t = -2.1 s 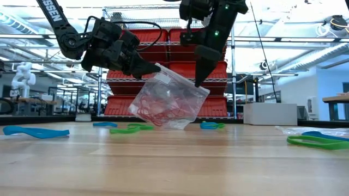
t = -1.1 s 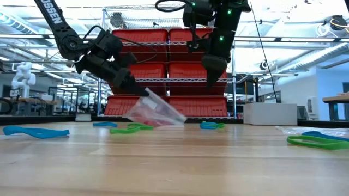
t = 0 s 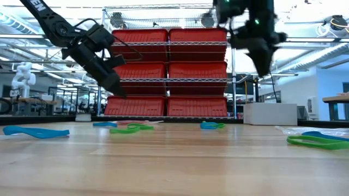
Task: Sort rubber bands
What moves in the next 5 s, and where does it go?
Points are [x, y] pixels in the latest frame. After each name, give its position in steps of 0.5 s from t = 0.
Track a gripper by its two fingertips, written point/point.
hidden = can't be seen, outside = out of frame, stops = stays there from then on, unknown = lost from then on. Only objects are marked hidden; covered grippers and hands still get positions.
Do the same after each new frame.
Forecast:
clear zip bag with white label: [315, 131] [311, 131] [289, 130] [265, 117] [241, 104] [221, 93] [214, 85] [207, 77] [203, 72] stops
robot's left gripper: [123, 94]/[124, 95] [131, 71]/[131, 69] [131, 71]/[132, 69] [131, 71]/[132, 69] [130, 72]/[131, 70] [142, 58]/[139, 55] [159, 43]/[155, 46] [167, 39]/[165, 46] [173, 42]/[170, 49] [171, 44]/[168, 51] [171, 28]/[169, 35]
robot's right gripper: [264, 79]/[269, 77] [293, 132]/[294, 132] [252, 121]/[252, 121] [230, 121]/[238, 122] [237, 121]/[237, 121] [214, 61]/[214, 61] [207, 46]/[207, 46] [206, 46]/[206, 46] [206, 46]/[206, 46] [207, 45]/[207, 45] [208, 40]/[208, 40]

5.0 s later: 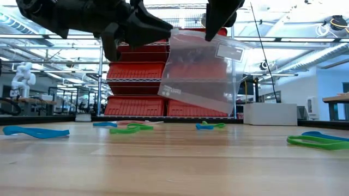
clear zip bag with white label: [202, 71] [204, 72] [200, 89] [203, 88] [198, 90] [199, 93] [189, 87] [185, 109] [182, 131] [182, 131] [182, 127]
robot's left gripper: [171, 28]/[169, 35] [169, 35]/[169, 35] [167, 54]/[167, 54] [168, 54]/[168, 54] [168, 54]/[168, 54] [168, 56]/[168, 56] [161, 46]/[161, 46] [160, 45]/[160, 45] [153, 62]/[153, 62] [153, 52]/[153, 52] [144, 26]/[144, 26]
robot's right gripper: [208, 40]/[208, 40] [208, 39]/[208, 39] [198, 28]/[198, 32] [176, 49]/[178, 50] [173, 56]/[174, 57] [183, 61]/[184, 61] [220, 67]/[220, 67] [217, 54]/[218, 54] [195, 56]/[196, 58] [188, 112]/[189, 109] [177, 130]/[179, 124]

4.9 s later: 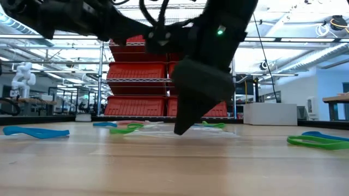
clear zip bag with white label: [182, 131] [182, 109] [182, 89] [181, 83] [172, 84] [167, 91] [162, 85] [157, 75] [151, 76] [166, 78] [169, 75]
robot's left gripper: [146, 29]/[146, 29] [134, 32]/[134, 32] [117, 26]/[112, 23] [129, 40]/[114, 32] [139, 49]/[128, 43] [144, 44]/[144, 44] [148, 21]/[148, 21] [146, 21]/[146, 21] [144, 21]/[144, 21] [143, 35]/[142, 34] [141, 36]/[136, 29]
robot's right gripper: [177, 130]/[180, 123] [167, 102]/[167, 102] [179, 42]/[179, 42] [178, 37]/[178, 37] [169, 41]/[169, 41] [166, 34]/[166, 34] [185, 16]/[186, 17] [165, 22]/[167, 26] [163, 69]/[165, 68] [180, 54]/[180, 54] [183, 54]/[183, 54]

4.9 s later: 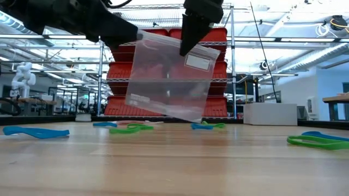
clear zip bag with white label: [171, 76] [162, 72] [160, 71] [161, 75] [161, 75] [161, 75] [160, 75] [155, 79] [150, 81] [145, 82] [153, 82]
robot's left gripper: [141, 36]/[136, 31] [142, 40]/[138, 32] [140, 36]/[140, 36] [140, 39]/[140, 39] [140, 39]/[140, 39] [140, 39]/[140, 39] [140, 39]/[140, 39] [139, 42]/[139, 42] [138, 43]/[138, 43] [135, 48]/[135, 48] [135, 48]/[135, 48]
robot's right gripper: [182, 54]/[182, 54] [176, 51]/[176, 51] [174, 50]/[174, 50] [173, 21]/[175, 21] [170, 27]/[170, 27] [167, 30]/[167, 30] [163, 43]/[164, 43] [169, 58]/[169, 58] [156, 65]/[157, 65] [156, 60]/[160, 59] [145, 56]/[145, 56]

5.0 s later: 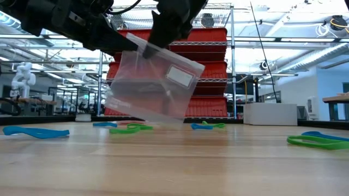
clear zip bag with white label: [153, 82] [142, 78] [147, 77] [147, 77] [150, 80] [154, 84] stops
green rubber band: [214, 125] [214, 125] [214, 125] [214, 125] [214, 125] [214, 125] [214, 125] [214, 125] [212, 117] [202, 100] [183, 86]
green rubber band: [140, 127] [139, 127] [142, 127] [141, 127] [136, 127] [131, 127] stops
robot's right gripper: [145, 56]/[145, 56] [143, 58]/[147, 59] [150, 63]/[150, 63] [137, 64]/[138, 64] [134, 63]/[144, 66] [144, 28]/[152, 35] [201, 71]/[207, 69] [212, 123]/[219, 118] [214, 128]/[215, 128] [197, 66]/[197, 66] [160, 54]/[160, 54]

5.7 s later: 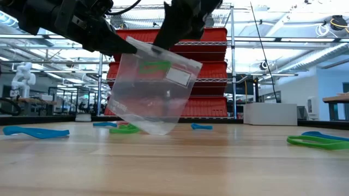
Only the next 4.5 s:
clear zip bag with white label: [155, 85] [159, 77] [160, 71] [158, 76] [158, 77] [160, 72] [162, 68] [162, 66] [161, 68] [159, 69]
green rubber band: [155, 67] [165, 65] [165, 62] [162, 73] [161, 77] [166, 83] [168, 83] [169, 82] [167, 84] [164, 86]
green rubber band: [320, 143] [320, 143] [320, 143] [320, 143] [221, 63] [182, 25] [175, 23] [175, 25] [172, 27] [168, 29]
robot's left gripper: [135, 51]/[135, 51] [139, 40]/[139, 40] [137, 37]/[137, 37] [136, 42]/[136, 42] [136, 42]/[136, 42] [138, 39]/[138, 39] [139, 36]/[139, 36] [140, 34]/[140, 34] [140, 35]/[140, 35] [140, 37]/[140, 37]
robot's right gripper: [154, 49]/[157, 51] [207, 38]/[209, 45] [282, 113]/[277, 113] [297, 144]/[292, 142] [212, 58]/[212, 58] [179, 19]/[179, 19] [174, 16]/[174, 16] [173, 18]/[173, 18] [165, 20]/[165, 20] [157, 24]/[157, 24]

